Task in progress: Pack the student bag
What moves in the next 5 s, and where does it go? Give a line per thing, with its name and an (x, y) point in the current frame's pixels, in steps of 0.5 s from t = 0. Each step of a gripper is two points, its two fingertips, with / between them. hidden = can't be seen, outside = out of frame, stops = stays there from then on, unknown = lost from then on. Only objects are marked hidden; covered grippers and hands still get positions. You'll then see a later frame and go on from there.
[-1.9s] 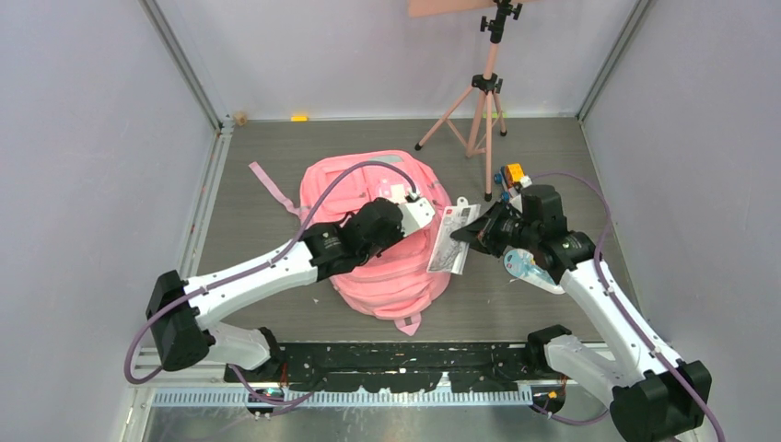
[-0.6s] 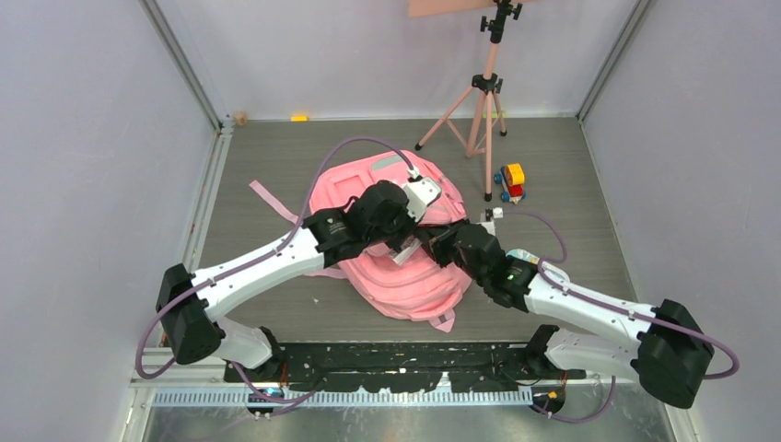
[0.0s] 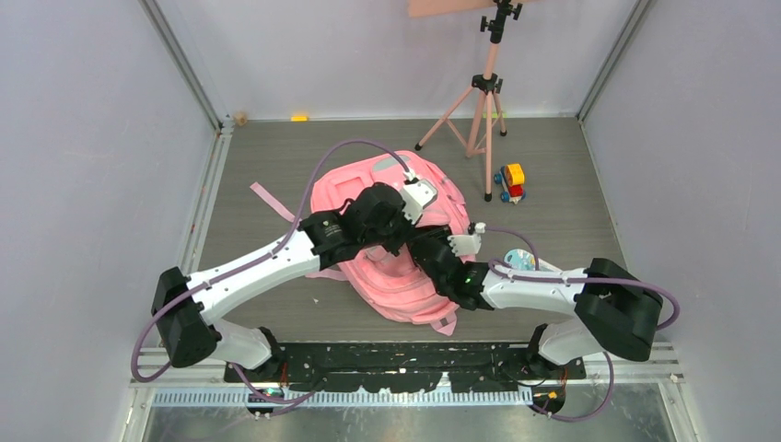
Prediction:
pink backpack: (394, 236) (402, 241) (411, 250) (408, 248) (399, 234) stops
clear flat stationery packet: hidden hidden (412, 263) (407, 254) (395, 227) (388, 225) stops
light blue oval blister pack: (537, 271) (537, 271) (537, 271) (537, 271) (537, 271) (536, 270) (527, 263) (517, 254) (515, 249) (518, 242) (507, 240)
robot's left gripper: (412, 234)/(413, 235) (411, 226)/(413, 227) (421, 232)/(422, 234) (414, 221)/(416, 222) (387, 200)/(389, 201) (381, 208)/(383, 209) stops
robot's right gripper: (406, 227)/(409, 235) (409, 223)/(422, 243) (428, 235)/(447, 254) (428, 249)/(454, 260) (484, 219)/(520, 233) (539, 247)/(566, 273) (538, 266)/(552, 287) (516, 245)/(528, 261) (518, 240)/(530, 253) (523, 242)/(531, 249) (516, 225)/(525, 231)

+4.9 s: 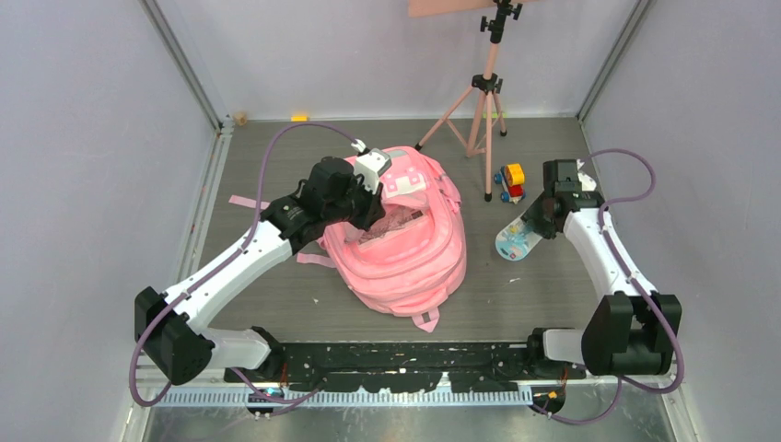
light blue oval blister pack: (521, 236) (461, 253) (412, 254) (396, 242) (388, 229) (398, 226) (393, 233) (391, 232) (389, 231) (387, 232) (381, 233)
robot's right gripper: (526, 224)/(535, 231) (462, 237)/(472, 241) (403, 248)/(413, 251) (399, 219)/(409, 224) (400, 207)/(408, 213) (408, 206)/(425, 218) (399, 212)/(415, 218) (393, 206)/(408, 212) (405, 212)/(426, 220) (397, 230)/(409, 235) (391, 228)/(395, 230)

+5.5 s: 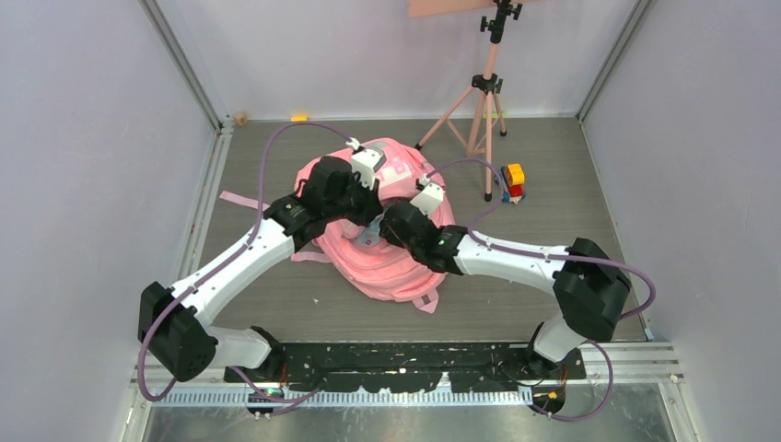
robot's left gripper: (381, 208)/(383, 209) (384, 210)/(386, 211) (410, 224)/(412, 225) (393, 210)/(420, 231) (336, 235)/(366, 246) (354, 244)/(368, 250) (364, 245)/(371, 249) (371, 251)/(374, 253) (372, 253)/(374, 254) (378, 261)/(380, 262) (401, 276)/(402, 276)
robot's right gripper: (383, 222)/(391, 225) (411, 223)/(431, 228) (460, 219)/(489, 226) (473, 220)/(502, 229) (472, 220)/(501, 229) (465, 223)/(493, 232) (461, 226)/(488, 234) (457, 227)/(483, 236) (435, 232)/(457, 239) (424, 234)/(437, 239) (423, 238)/(425, 239)

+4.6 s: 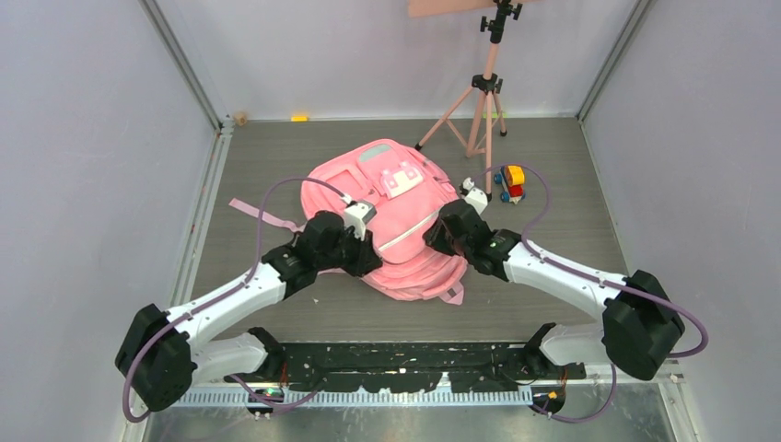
robot's left gripper: (380, 262)/(382, 263) (405, 274)/(405, 275) (374, 243)/(390, 245) (355, 236)/(374, 235) (360, 238)/(373, 237) (364, 239)/(371, 238) (364, 238)/(369, 237) (363, 237)/(367, 237) (363, 237)/(367, 236) (360, 235)/(364, 235) (354, 227)/(358, 227)
robot's right gripper: (425, 236)/(431, 239) (423, 238)/(424, 239) (423, 239)/(438, 242) (393, 270)/(412, 266) (385, 268)/(400, 265) (386, 270)/(397, 268) (386, 270)/(389, 270) (381, 270)/(386, 269) (376, 268)/(383, 267) (376, 267)/(377, 266) (389, 273)/(389, 273)

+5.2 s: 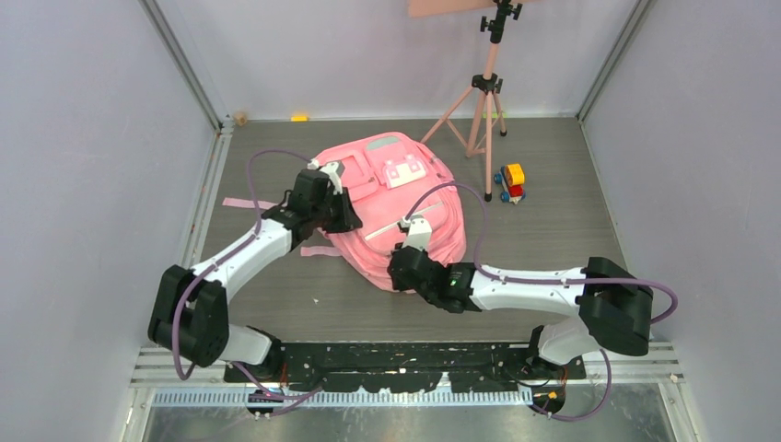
pink backpack: (393, 211) (394, 209) (393, 209) (393, 209) (390, 211) (374, 215) (369, 216) stops
robot's left gripper: (356, 222)/(359, 222) (350, 212)/(362, 211) (357, 240)/(372, 236) (368, 239)/(375, 236) (363, 234)/(364, 233) (335, 233)/(337, 233) (311, 207)/(334, 204) (377, 227)/(395, 245) (402, 231)/(413, 244) (406, 235)/(407, 236) (394, 241)/(395, 242)
robot's right gripper: (391, 270)/(392, 270) (390, 268)/(390, 267) (389, 268)/(389, 268) (389, 268)/(390, 268) (398, 262)/(398, 262) (420, 251)/(420, 251) (420, 247)/(420, 247) (422, 246)/(422, 246) (422, 246)/(422, 246) (423, 246)/(423, 246) (421, 237)/(422, 237)

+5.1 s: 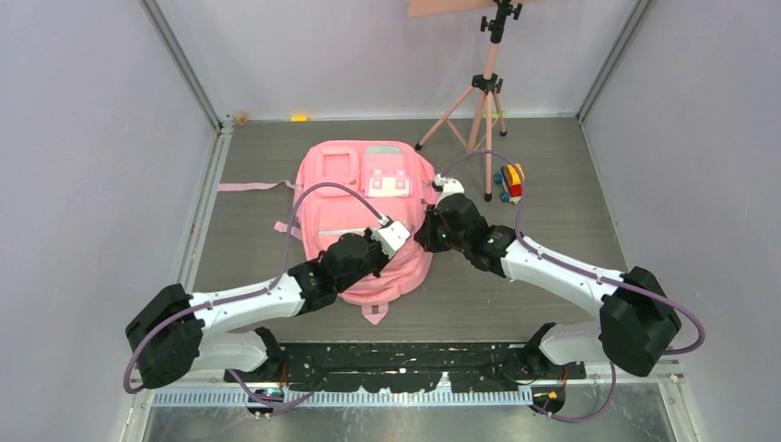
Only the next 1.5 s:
robot's left gripper: (392, 242)/(392, 243) (376, 240)/(390, 255) (353, 229)/(383, 250) (269, 190)/(309, 189)
robot's right gripper: (420, 236)/(420, 236) (413, 235)/(417, 235) (442, 213)/(474, 210) (516, 189)/(553, 199)

